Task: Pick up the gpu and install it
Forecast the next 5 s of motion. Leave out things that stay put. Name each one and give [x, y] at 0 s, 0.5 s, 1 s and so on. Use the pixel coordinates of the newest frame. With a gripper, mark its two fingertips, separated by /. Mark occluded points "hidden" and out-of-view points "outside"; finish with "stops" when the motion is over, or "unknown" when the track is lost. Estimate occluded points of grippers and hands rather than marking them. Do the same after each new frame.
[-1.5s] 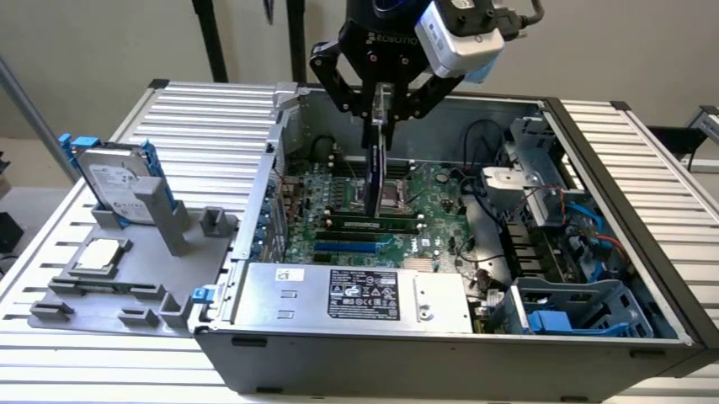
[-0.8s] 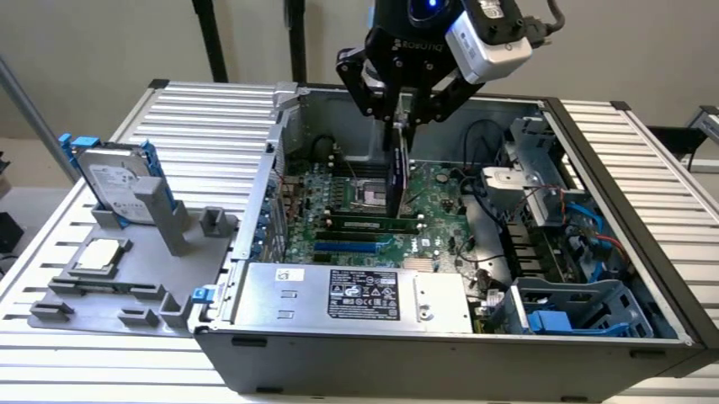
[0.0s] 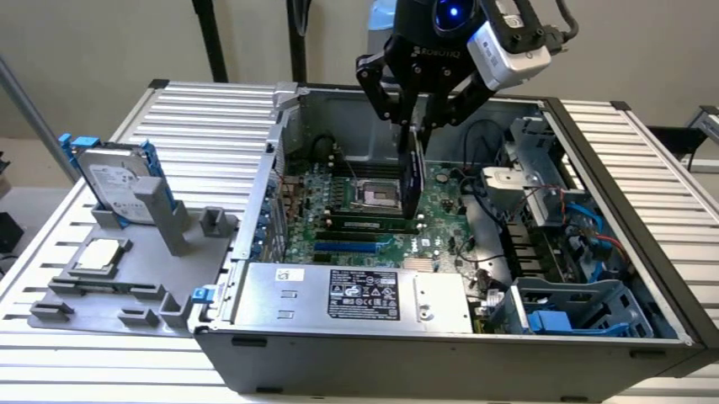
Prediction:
graphics card with black cooler: [411, 169] [417, 171] [422, 172] [427, 173] stops
gripper: [418, 150]/[403, 149] [423, 151]/[407, 151] [430, 152]/[414, 152] [435, 152]/[420, 152] [435, 152]/[420, 152] [435, 152]/[420, 152] [434, 152]/[419, 152] [434, 152]/[419, 153] [433, 153]/[419, 155] stops

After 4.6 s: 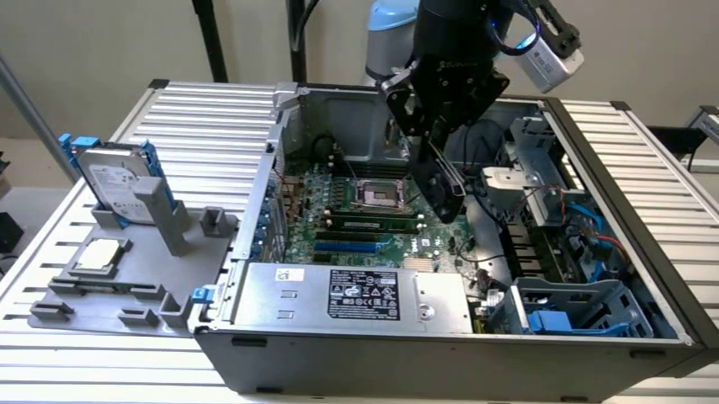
graphics card with black cooler: [429, 175] [429, 175] [428, 175] [428, 175] [427, 175] [425, 176] [422, 177] [420, 180] [417, 181] [414, 182] [411, 183]
gripper: [432, 155]/[419, 157] [432, 156]/[419, 160] [431, 158]/[419, 162] [430, 160]/[419, 165] [428, 163]/[419, 169] [427, 166]/[418, 172] [426, 169]/[418, 176] [425, 172]/[418, 180] [423, 174]/[418, 183] stops

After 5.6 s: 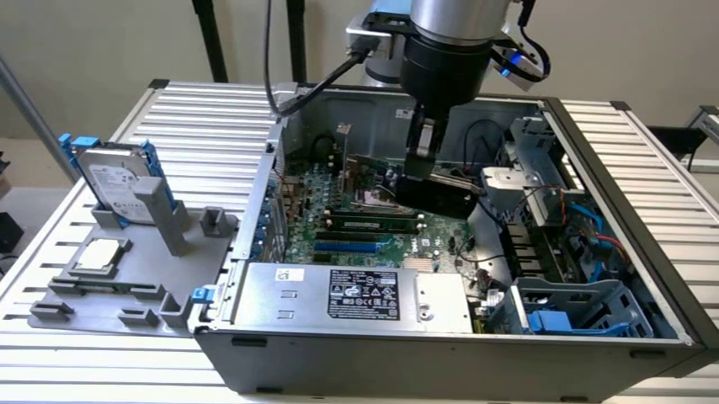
graphics card with black cooler: [407, 184] [395, 186] [384, 189] [379, 192] [377, 195] [373, 199] [362, 205] [354, 210] [351, 214] [347, 218] [346, 220]
gripper: [416, 179]/[414, 188] [403, 180]/[401, 189] [388, 183]/[385, 192] [384, 187]/[382, 197] [383, 191]/[382, 201] [379, 195]/[379, 205] [364, 199]/[363, 209] [359, 204]/[359, 214] [356, 209]/[355, 219] [354, 214]/[353, 224] [351, 218]/[351, 228]

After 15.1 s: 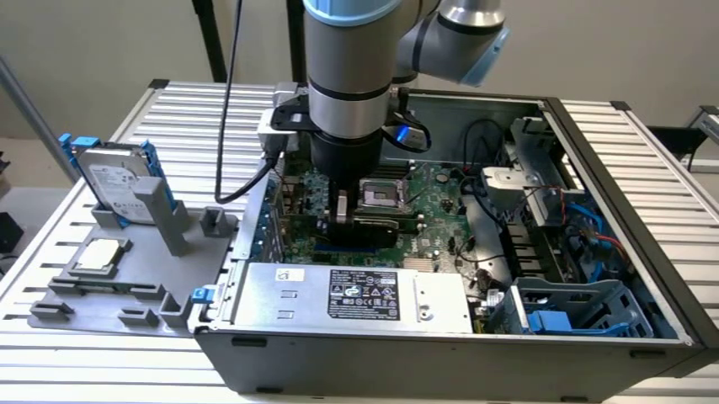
gripper: [343, 225]/[343, 235] [343, 225]/[343, 235] [343, 225]/[343, 235] [343, 225]/[343, 234] [343, 224]/[343, 234] [343, 226]/[342, 236] [343, 228]/[342, 238] [343, 229]/[342, 239] [343, 226]/[342, 241] [343, 219]/[342, 237] [344, 208]/[342, 226]

